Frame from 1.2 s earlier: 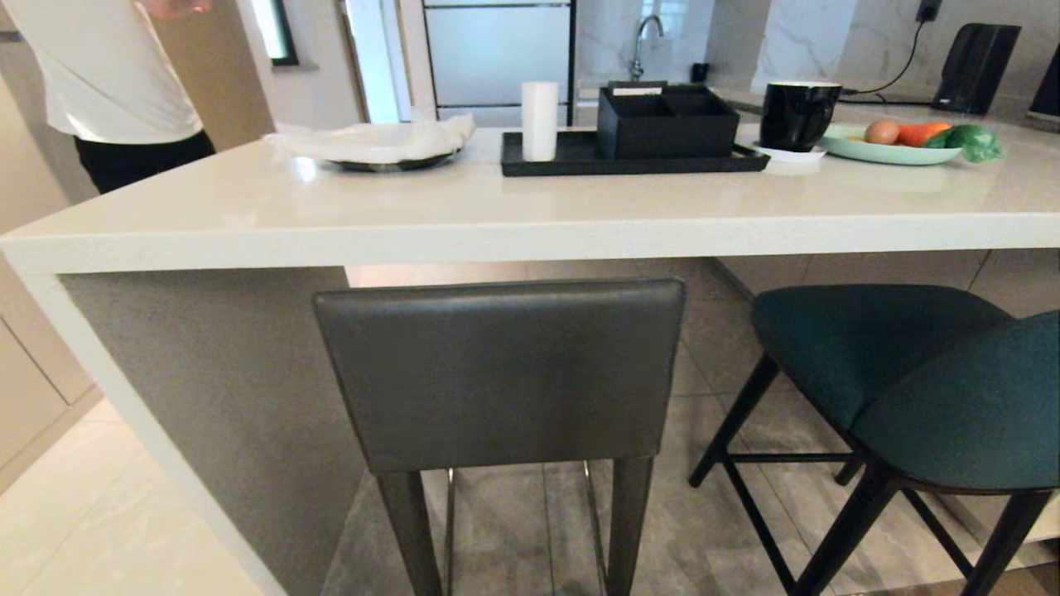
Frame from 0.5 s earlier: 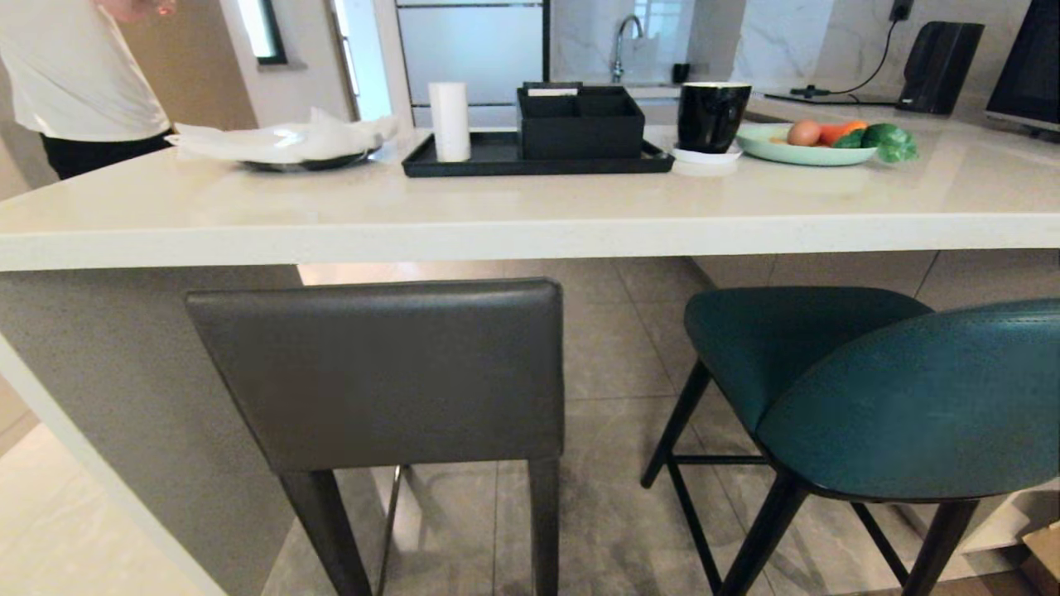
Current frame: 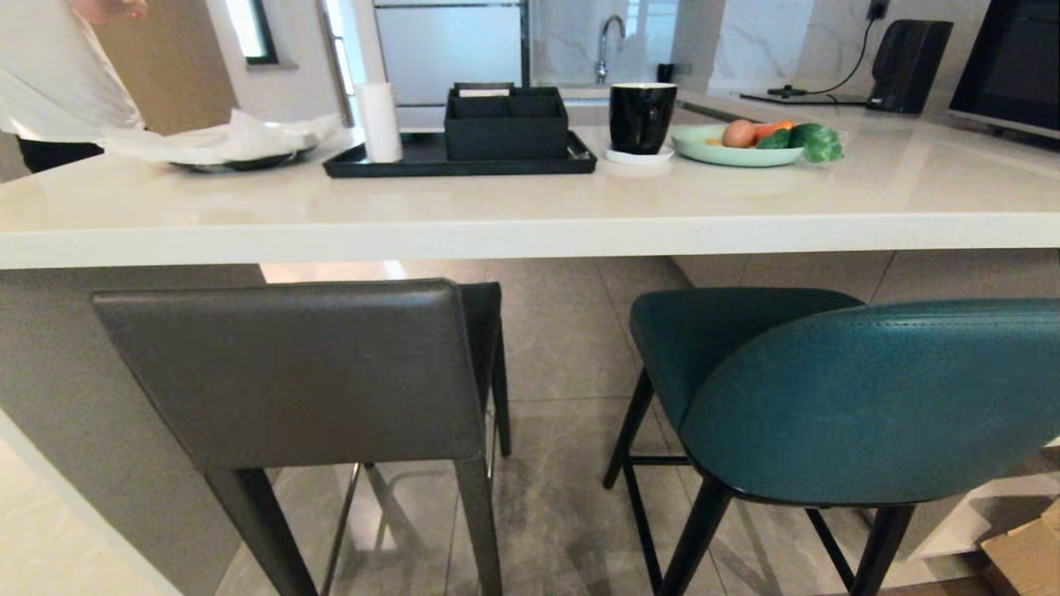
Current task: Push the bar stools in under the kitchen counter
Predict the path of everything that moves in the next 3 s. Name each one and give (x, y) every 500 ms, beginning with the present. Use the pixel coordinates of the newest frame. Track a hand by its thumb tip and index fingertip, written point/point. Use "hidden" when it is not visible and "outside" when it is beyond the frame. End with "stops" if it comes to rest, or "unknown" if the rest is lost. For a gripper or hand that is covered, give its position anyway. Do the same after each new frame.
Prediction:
person's hand: (144, 12)/(134, 22) (116, 12)/(108, 28) outside outside outside outside outside

